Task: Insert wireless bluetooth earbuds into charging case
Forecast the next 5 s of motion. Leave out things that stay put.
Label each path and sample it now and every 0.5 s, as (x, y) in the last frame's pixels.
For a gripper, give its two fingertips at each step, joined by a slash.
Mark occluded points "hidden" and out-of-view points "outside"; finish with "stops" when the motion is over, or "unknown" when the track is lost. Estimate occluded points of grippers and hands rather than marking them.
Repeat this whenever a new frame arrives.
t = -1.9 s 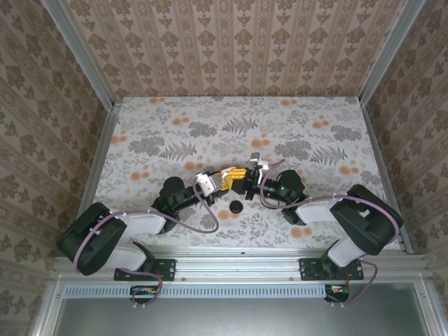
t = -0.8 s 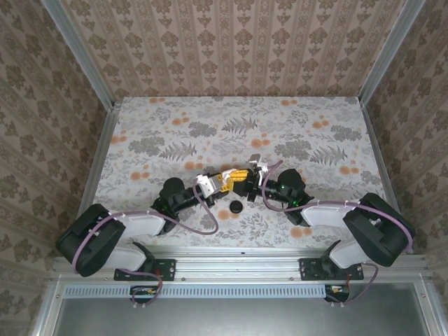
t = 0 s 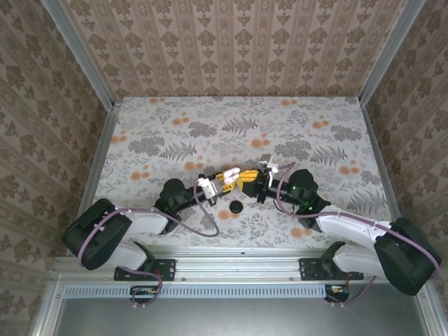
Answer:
white earbud: (237, 176) (237, 179) (236, 181) (235, 182) (234, 182) (231, 184) (235, 176) (236, 177) hidden hidden hidden
robot's right gripper: (237, 179)/(239, 176) (237, 183)/(239, 179) (236, 186)/(238, 182) (235, 186)/(236, 182) (234, 187)/(235, 183) (232, 188)/(234, 184) (235, 185)/(239, 177) (240, 177)/(248, 175) (237, 190)/(249, 188) (228, 188)/(243, 185) (231, 184)/(245, 182)

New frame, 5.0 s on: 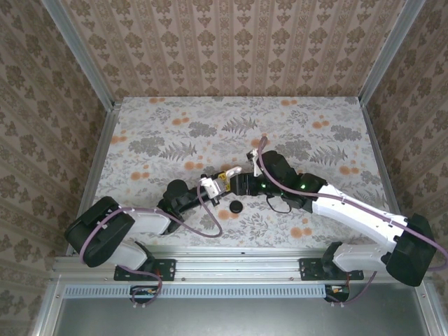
white charging case: (233, 174) (228, 170) (217, 167) (207, 167) (201, 168) (202, 170) (204, 172) (207, 173) (215, 172) (222, 169) (225, 167)
white earbud: hidden (251, 197) (254, 195) (255, 195) (256, 195) (259, 196) (261, 196) (262, 196) hidden (228, 166) (226, 165)
robot's left gripper: (235, 175)/(237, 180) (231, 171)/(234, 175) (218, 169)/(221, 172) (205, 168)/(210, 172) (201, 170)/(205, 173) (202, 171)/(206, 174) (202, 172)/(206, 175) (206, 176)/(210, 179) (217, 175)/(220, 179) (225, 170)/(228, 174) (228, 169)/(231, 173)
robot's right gripper: (231, 183)/(245, 181) (243, 182)/(256, 181) (244, 193)/(257, 193) (249, 195)/(259, 190) (250, 197)/(259, 192) (251, 197)/(259, 192) (254, 196)/(259, 192) (255, 195)/(261, 193) (242, 177)/(247, 176) (232, 164)/(236, 162) (225, 168)/(229, 165)

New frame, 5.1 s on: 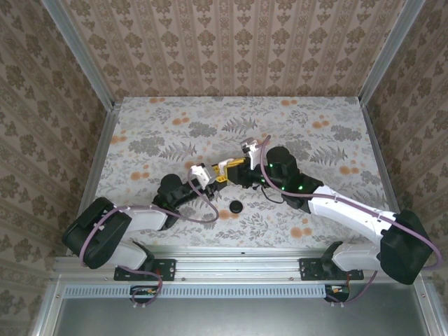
robot's right gripper: (224, 168)/(228, 165) (220, 168)/(224, 165) (220, 171)/(223, 167) (218, 172)/(224, 166) (220, 168)/(228, 161) (232, 167)/(244, 166) (223, 171)/(241, 174) (220, 168)/(238, 171) (219, 165)/(237, 169) (225, 165)/(243, 169) (222, 168)/(240, 172)

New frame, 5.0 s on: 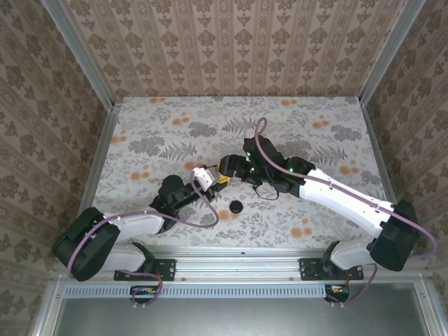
white charging case: (225, 167) (225, 167) (225, 167) (225, 167) (224, 166) (213, 164) (196, 163) (186, 161) (182, 161) stops
robot's left gripper: (227, 169)/(230, 173) (228, 170)/(231, 174) (228, 170)/(231, 174) (228, 170)/(231, 174) (226, 167)/(230, 171) (217, 168)/(221, 172) (197, 166)/(202, 168) (187, 165)/(191, 167) (181, 166)/(186, 168) stops
robot's right gripper: (222, 167)/(240, 172) (219, 170)/(236, 174) (221, 170)/(237, 174) (224, 173)/(241, 176) (235, 173)/(251, 176) (250, 184)/(264, 185) (249, 168)/(260, 164) (236, 175)/(245, 172) (225, 185)/(234, 182) (230, 187)/(239, 185) (241, 196)/(250, 193)

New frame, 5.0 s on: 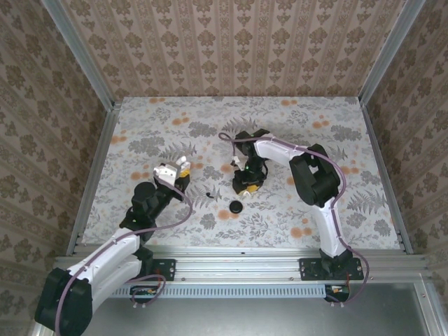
white charging case: (183, 163) (184, 164) (184, 164) (183, 164) (183, 164) (183, 165) (198, 169) (214, 165) (218, 164) (219, 162) (220, 160)
white earbud: (246, 193) (246, 193) (246, 193) (246, 193) (247, 194) (249, 194) hidden hidden (221, 161) (219, 161) (217, 161)
robot's left gripper: (183, 167)/(187, 169) (184, 167)/(188, 169) (184, 168)/(188, 170) (183, 168)/(188, 170) (183, 168)/(187, 170) (183, 168)/(187, 170) (195, 171)/(199, 173) (212, 167)/(216, 171) (220, 166)/(223, 171) (221, 163)/(224, 167) (221, 162)/(224, 166)
robot's right gripper: (240, 195)/(250, 192) (247, 186)/(255, 181) (243, 191)/(250, 185) (242, 192)/(250, 186) (244, 197)/(250, 191) (246, 194)/(250, 191) (240, 175)/(244, 173) (228, 158)/(232, 156) (219, 164)/(223, 160) (217, 164)/(220, 161) (214, 165)/(217, 162)

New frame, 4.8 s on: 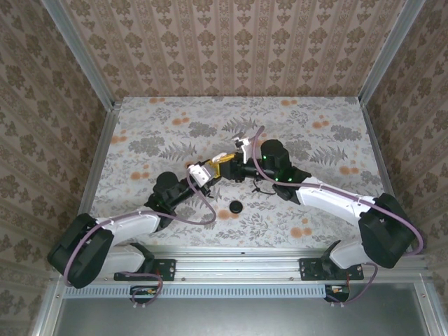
robot's right gripper: (214, 165)/(217, 162) (213, 167)/(217, 163) (213, 165)/(218, 161) (216, 162)/(224, 156) (222, 164)/(228, 161) (220, 166)/(232, 164) (214, 162)/(230, 160) (212, 161)/(227, 160) (214, 164)/(229, 162) (218, 164)/(232, 162) (223, 163)/(237, 163)

